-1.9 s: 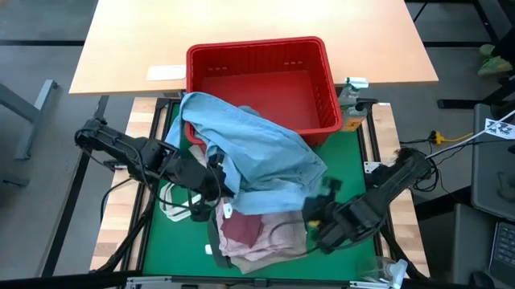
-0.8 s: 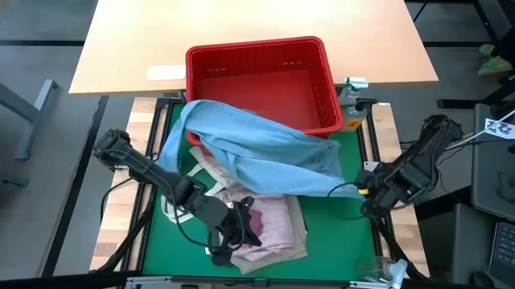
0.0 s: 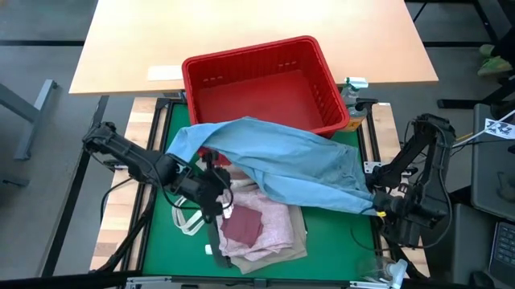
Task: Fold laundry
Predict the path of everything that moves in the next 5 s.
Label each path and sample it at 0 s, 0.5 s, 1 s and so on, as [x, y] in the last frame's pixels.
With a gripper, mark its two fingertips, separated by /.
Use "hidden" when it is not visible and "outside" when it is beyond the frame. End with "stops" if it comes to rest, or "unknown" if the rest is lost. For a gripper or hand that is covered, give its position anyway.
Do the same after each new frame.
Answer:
robot's left gripper: [232, 180]/[232, 183] [229, 171]/[230, 180] [233, 159]/[234, 168] [221, 157]/[223, 166] [199, 168]/[204, 176] [178, 182]/[182, 188] [170, 176]/[175, 182] [180, 172]/[185, 177] [174, 165]/[180, 169] [179, 155]/[184, 160] [181, 149]/[181, 149]

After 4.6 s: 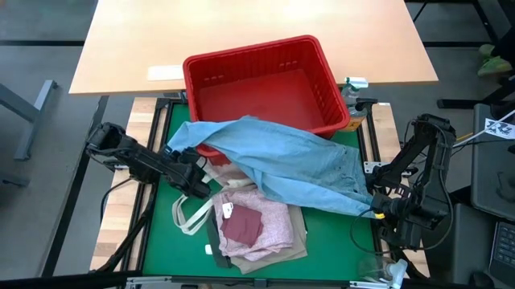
robot's left gripper: [179, 153]/[185, 156] [180, 148]/[180, 148] [190, 139]/[190, 140] [188, 115]/[188, 115] [169, 87]/[169, 87] [199, 88]/[199, 88] [203, 86]/[206, 89] [216, 94]/[221, 98] [229, 106]/[232, 111] [233, 144]/[232, 151] [240, 170]/[239, 178]
robot's right gripper: [386, 219]/[387, 218] [386, 219]/[387, 218] [386, 219]/[387, 218] [386, 219]/[387, 218] [386, 218]/[386, 217] [386, 219]/[387, 218] [386, 219]/[387, 218] [386, 218]/[387, 218] [386, 222]/[388, 217] [381, 227]/[384, 220] [337, 182]/[340, 175]

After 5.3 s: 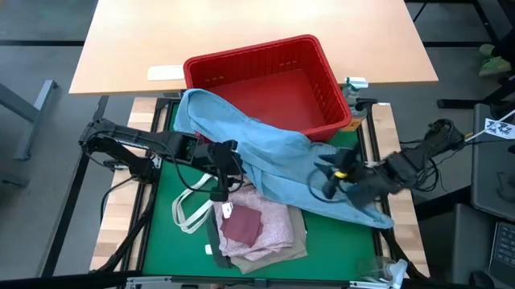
light blue jeans: [281, 159] [281, 159] [281, 159] [281, 160] [281, 161] [280, 162] [279, 163] [276, 166] [271, 170] [270, 172] [272, 175]
robot's left gripper: [246, 174]/[244, 182] [243, 176]/[241, 184] [240, 183]/[238, 191] [240, 182]/[238, 191] [238, 156]/[240, 164] [233, 144]/[236, 151] [237, 149]/[239, 153] [232, 151]/[233, 151] [215, 196]/[215, 197] [217, 187]/[217, 187] [217, 172]/[217, 172]
robot's right gripper: [315, 163]/[320, 157] [263, 166]/[264, 159] [254, 165]/[255, 158] [253, 158]/[253, 157] [261, 131]/[261, 130] [263, 126]/[263, 126] [263, 127]/[264, 126] [266, 124]/[266, 123] stops

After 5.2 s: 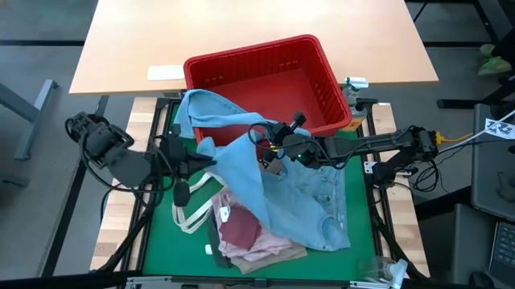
light blue jeans: [273, 177] [263, 181] [262, 182] [262, 182] [262, 182] [263, 182] [267, 185] [271, 188] [275, 190] stops
robot's left gripper: [215, 162]/[215, 162] [188, 205]/[188, 205] [185, 206]/[185, 208] [185, 206]/[185, 208] [186, 206]/[186, 207] [186, 207]/[186, 208] [187, 209]/[187, 210] [195, 199]/[195, 201] [195, 173]/[198, 182] [194, 160]/[198, 167] [196, 159]/[200, 166]
robot's right gripper: [267, 122]/[267, 122] [258, 147]/[258, 147] [255, 158]/[256, 155] [272, 179]/[274, 170] [301, 219]/[303, 209] [314, 224]/[317, 216] [340, 225]/[345, 218] [337, 226]/[342, 218] [331, 222]/[335, 213] [319, 218]/[322, 209] [318, 218]/[321, 209]

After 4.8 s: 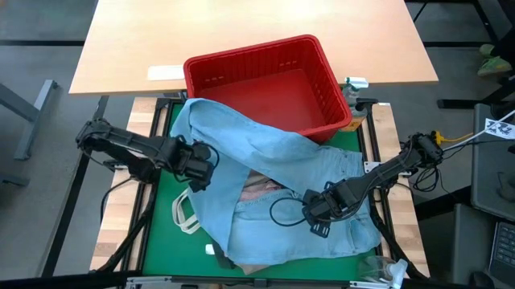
robot's left gripper: [195, 160]/[199, 167] [204, 161]/[206, 166] [196, 175]/[196, 175] [184, 191]/[183, 191] [174, 206]/[174, 206] [181, 206]/[181, 206] [198, 209]/[198, 209] [201, 206]/[201, 206] [207, 197]/[206, 198] [206, 197]/[206, 198] [217, 183]/[215, 192]
robot's right gripper: [318, 218]/[321, 209] [318, 218]/[321, 209] [309, 223]/[312, 214] [271, 210]/[275, 201] [250, 204]/[251, 196] [246, 196]/[244, 188] [248, 206]/[245, 198] [251, 212]/[249, 207] [251, 214]/[249, 207] [251, 210]/[250, 209] [259, 213]/[258, 212]

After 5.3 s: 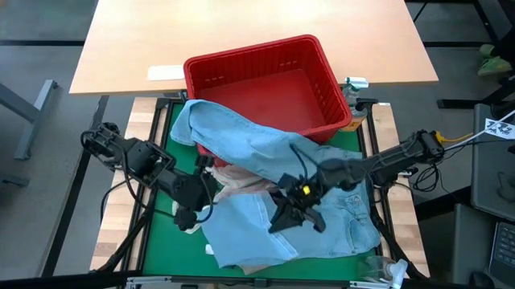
robot's left gripper: [219, 191]/[216, 202] [211, 207]/[208, 218] [204, 228]/[203, 239] [213, 241]/[212, 251] [207, 249]/[205, 257] [202, 254]/[201, 262] [206, 255]/[204, 263] [207, 258]/[205, 266] [210, 256]/[208, 264] [212, 252]/[209, 260] [219, 244]/[217, 252]
robot's right gripper: [268, 231]/[267, 230] [266, 237]/[266, 236] [273, 229]/[274, 228] [283, 230]/[284, 230] [276, 242]/[277, 241] [281, 247]/[281, 247] [290, 237]/[291, 236] [292, 239]/[293, 238] [299, 237]/[303, 232] [295, 227]/[299, 221] [295, 218]/[299, 212]

